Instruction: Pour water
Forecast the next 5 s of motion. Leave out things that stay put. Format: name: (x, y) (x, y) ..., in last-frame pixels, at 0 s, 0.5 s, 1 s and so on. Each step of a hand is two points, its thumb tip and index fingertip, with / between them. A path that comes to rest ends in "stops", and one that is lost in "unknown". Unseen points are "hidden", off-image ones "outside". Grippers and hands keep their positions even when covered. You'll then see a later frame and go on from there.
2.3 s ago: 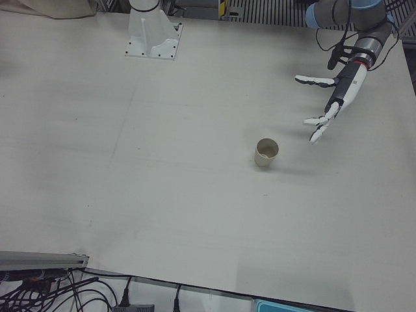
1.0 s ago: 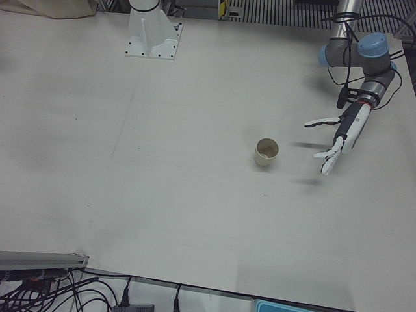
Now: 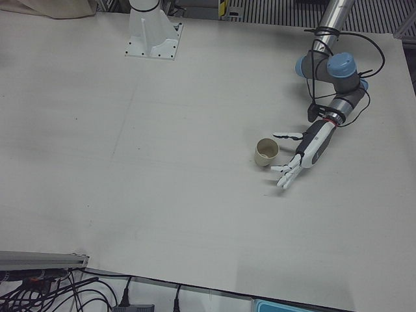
small beige cup: (266, 152) (264, 155) (261, 157) (259, 159) (259, 157) (256, 154) (253, 151) (247, 148) (237, 145) (227, 142) (220, 139)
right robot hand: (273, 135)/(271, 168) (265, 138)/(269, 162) (257, 141)/(266, 156) (249, 144)/(264, 151) (250, 146)/(266, 149) (246, 143)/(262, 147) (243, 141)/(258, 145) (236, 138)/(250, 142) (226, 135)/(238, 140) (216, 132)/(226, 137) (210, 122)/(219, 134)

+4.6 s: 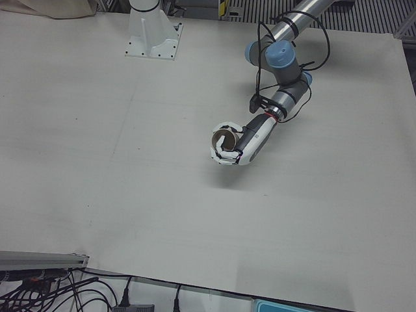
small beige cup: (225, 142) (218, 138) (211, 134) (204, 131) (194, 131) (184, 131) (180, 131) (181, 131) (181, 131) (181, 131) (177, 130)
right robot hand: (213, 131)/(224, 136) (208, 120)/(217, 133) (204, 108)/(211, 129) (197, 102)/(204, 127) (186, 109)/(195, 128) (174, 116)/(186, 128) (170, 118)/(182, 129) (170, 118)/(181, 129) (170, 118)/(182, 129) (170, 118)/(182, 129) (166, 118)/(178, 129)

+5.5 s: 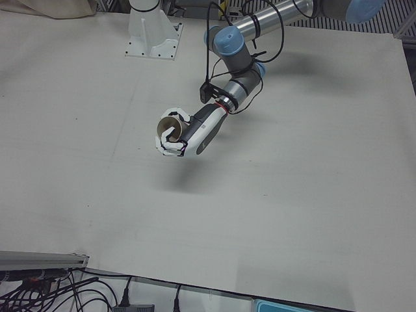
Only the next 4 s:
small beige cup: (172, 129) (125, 127) (103, 125) (91, 112) (109, 110) (168, 128) (228, 146) (246, 154) (260, 160)
right robot hand: (161, 118)/(174, 128) (116, 115)/(128, 126) (97, 111)/(105, 124) (85, 99)/(93, 111) (102, 96)/(111, 109) (159, 115)/(169, 128) (216, 134)/(227, 147) (232, 138)/(240, 158) (243, 140)/(249, 168)

